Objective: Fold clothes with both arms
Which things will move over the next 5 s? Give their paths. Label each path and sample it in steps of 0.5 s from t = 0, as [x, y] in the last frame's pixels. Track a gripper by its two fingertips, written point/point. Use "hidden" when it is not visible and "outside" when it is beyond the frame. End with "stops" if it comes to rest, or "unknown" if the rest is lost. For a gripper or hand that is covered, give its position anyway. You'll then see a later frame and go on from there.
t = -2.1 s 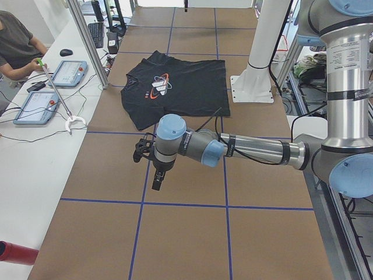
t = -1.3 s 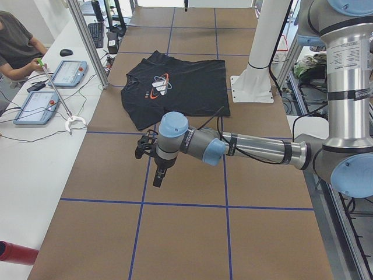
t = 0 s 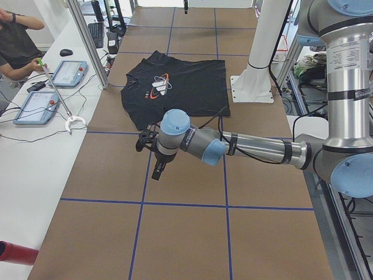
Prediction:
robot's right gripper: [186, 14]/[185, 9] [173, 21]/[175, 16] [163, 34]/[165, 29] [160, 44]/[160, 40] [158, 50]/[158, 46] [158, 52]/[158, 48] [158, 52]/[158, 50] [157, 49]/[157, 49] [160, 43]/[160, 43] [155, 49]/[155, 49] [153, 63]/[153, 63]

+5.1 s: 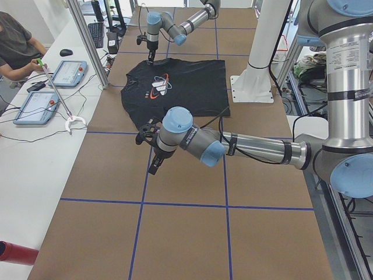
robot's left gripper: [153, 171]/[162, 153] [153, 170]/[162, 153] [146, 161]/[155, 144] [137, 133]/[145, 118] [132, 125]/[139, 112] [132, 130]/[139, 119] [137, 131]/[141, 123] [139, 131]/[141, 127] [139, 125]/[139, 125] [145, 99]/[145, 99] [148, 89]/[148, 89]
robot's right gripper: [152, 66]/[152, 66] [151, 70]/[151, 70] [151, 72]/[152, 70] [159, 67]/[161, 61] [172, 58]/[174, 52] [177, 53]/[179, 48] stops

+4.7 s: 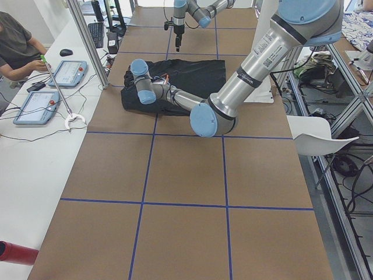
robot's left gripper: [148, 91]/[148, 91] [146, 90]/[146, 90] [145, 90]/[146, 85] [156, 87]/[157, 75] [163, 87]/[165, 73] [165, 85]/[166, 71] [165, 85]/[166, 71] [165, 85]/[166, 71] [165, 86]/[167, 72] stops
robot's right gripper: [179, 51]/[180, 46] [179, 52]/[180, 46] [178, 51]/[180, 46] [180, 51]/[185, 46] [194, 52]/[201, 49] [207, 54]/[215, 50] [216, 59]/[222, 54] [220, 63]/[226, 58] [221, 63]/[226, 58] [223, 62]/[224, 61] [224, 60]/[224, 60]

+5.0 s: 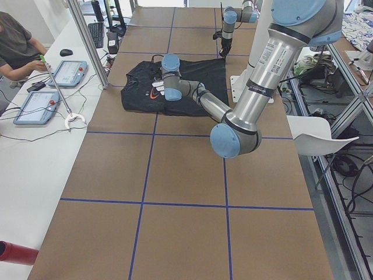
robot's left gripper: [167, 87]/[168, 73] [195, 94]/[193, 81] [217, 108]/[213, 97] [226, 116]/[223, 106] [229, 117]/[226, 109] [230, 116]/[228, 111] [231, 116]/[229, 111] [230, 113]/[230, 113] [232, 104]/[232, 104] [237, 93]/[237, 93] [228, 77]/[228, 77]
robot's right gripper: [224, 60]/[224, 60] [225, 59]/[225, 59] [225, 59]/[225, 59] [225, 59]/[225, 58] [225, 58]/[225, 58] [225, 58]/[225, 58] [225, 58]/[225, 58] [225, 58]/[225, 58] [226, 57]/[226, 57] [231, 50]/[231, 49] [227, 45]/[227, 45]

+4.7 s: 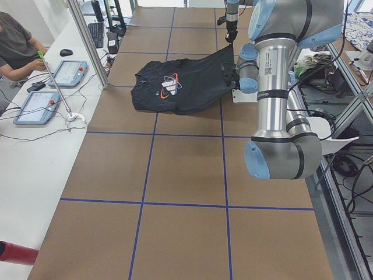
black printed T-shirt: [184, 84] [178, 84] [171, 84] [166, 85] [165, 85] [163, 86] stops
robot's left gripper: [236, 86]/[236, 86] [217, 75]/[217, 75] [188, 83]/[188, 83] [171, 89]/[171, 89] [157, 98]/[157, 98] [147, 106]/[147, 106] [141, 108]/[141, 108] [139, 111]/[138, 106] [139, 104]/[138, 96] [142, 100]/[141, 91] [142, 100]/[141, 91]
robot's right gripper: [231, 47]/[231, 47] [221, 46]/[221, 46] [201, 45]/[202, 45] [186, 42]/[186, 42] [171, 46]/[171, 46] [162, 53]/[163, 53] [159, 56]/[159, 56] [155, 57]/[157, 56] [154, 57]/[164, 53] [177, 58]/[186, 55] [182, 60]/[191, 57]

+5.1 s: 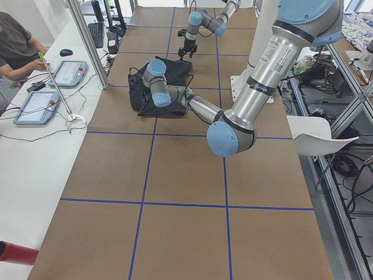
black printed T-shirt: [161, 87] [161, 87] [161, 87] [161, 87] [163, 86] [167, 85] [182, 81] [198, 76] stops
robot's left gripper: [142, 100]/[141, 91] [142, 99]/[141, 90] [143, 100]/[142, 91] [143, 100]/[141, 91] [143, 101]/[142, 92] [144, 98]/[143, 89] [152, 94]/[151, 85] [163, 89]/[161, 81] [183, 91]/[181, 83] [196, 103]/[193, 97] [201, 105]/[198, 98]
robot's right gripper: [182, 61]/[191, 59] [184, 63]/[191, 61] [186, 63]/[191, 62] [188, 63]/[189, 63] [190, 62]/[190, 62] [201, 55]/[201, 55] [226, 54]/[226, 54] [240, 55]/[241, 53] [221, 52]/[229, 46] [203, 47]/[212, 43] [191, 48]/[201, 45]

